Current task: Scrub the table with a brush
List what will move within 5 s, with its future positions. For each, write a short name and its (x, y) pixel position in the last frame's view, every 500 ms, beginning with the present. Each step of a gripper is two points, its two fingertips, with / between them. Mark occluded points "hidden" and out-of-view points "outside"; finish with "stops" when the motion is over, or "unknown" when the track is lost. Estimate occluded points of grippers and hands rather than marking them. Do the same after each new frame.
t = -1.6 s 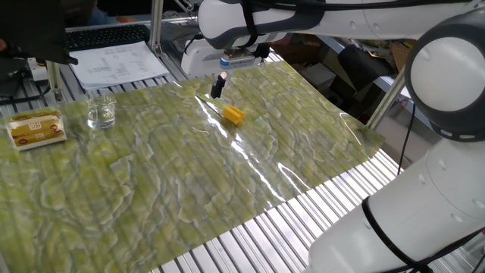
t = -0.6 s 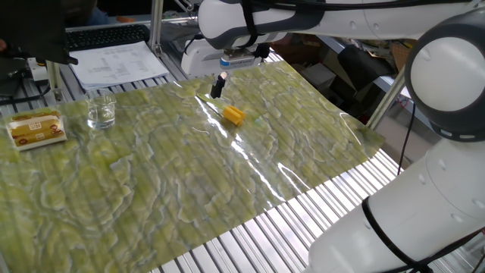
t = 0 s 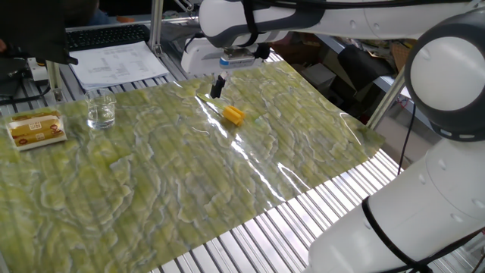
gripper: (215, 96)/(215, 96) (215, 94)/(215, 94) (218, 89)/(218, 89) (218, 87)/(218, 87) (218, 80)/(218, 80) (217, 70)/(217, 70) (213, 69)/(213, 69) stops

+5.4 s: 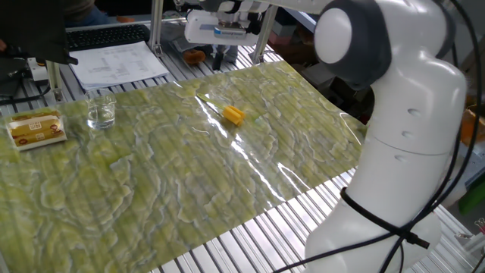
gripper: (216, 69)/(216, 69) (217, 71)/(217, 71) (218, 72)/(218, 72) (218, 78)/(218, 78) (218, 84)/(218, 84) (217, 88)/(217, 88) (217, 88)/(217, 88) (217, 88)/(217, 88) (222, 87)/(213, 89) (228, 91)/(208, 94) (228, 94)/(208, 98)

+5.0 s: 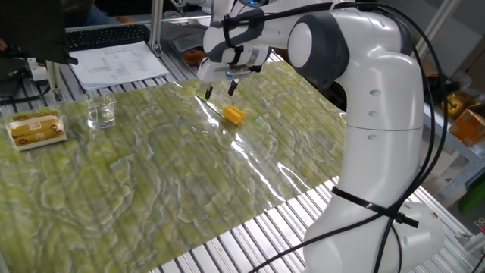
gripper: (228, 94)/(208, 98) (227, 97)/(207, 100) (226, 98)/(207, 102) (226, 97)/(206, 101) (227, 98)/(207, 102) (223, 102)/(203, 106) (224, 103)/(204, 107) (223, 103)/(204, 107) (223, 103)/(204, 107) (223, 103)/(204, 107) (217, 105)/(212, 106)

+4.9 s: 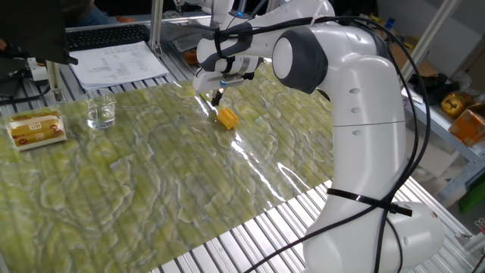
yellow sponge brush: (222, 112) (221, 113) (217, 114) (214, 115) (210, 118) (207, 120) (204, 122) (198, 124) (194, 125) (189, 124) (183, 122)
gripper: (223, 103)/(204, 107) (214, 105)/(214, 105) (211, 105)/(211, 105) (209, 106)/(209, 106) (206, 108)/(206, 108) (202, 111)/(202, 111) (198, 113)/(198, 113) (196, 114)/(196, 114) (191, 115)/(191, 115) (186, 114)/(186, 114) (184, 113)/(184, 113)

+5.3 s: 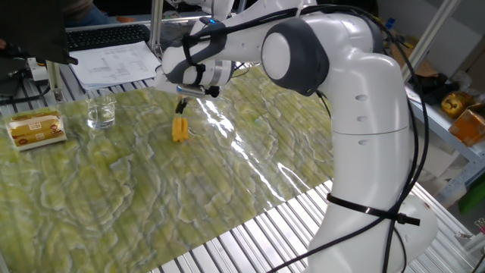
yellow sponge brush: (180, 121) (180, 121) (182, 121) (184, 121) (192, 121) (200, 121) (207, 116) (211, 115) (209, 119) (200, 123) (195, 125)
gripper: (179, 112)/(178, 112) (177, 113)/(177, 113) (179, 112)/(179, 112) (182, 112)/(182, 112) (191, 111)/(191, 111) (197, 111)/(197, 111) (201, 107)/(201, 107) (205, 106)/(205, 106) (204, 110)/(204, 110) (194, 115)/(194, 115) (184, 117)/(184, 117)

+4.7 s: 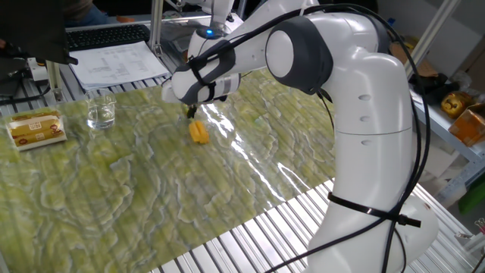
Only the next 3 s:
gripper: (191, 116)/(191, 116) (183, 117)/(183, 117) (181, 114)/(181, 114) (183, 112)/(183, 112) (183, 112)/(183, 112) (183, 112)/(183, 112) (193, 113)/(173, 112)

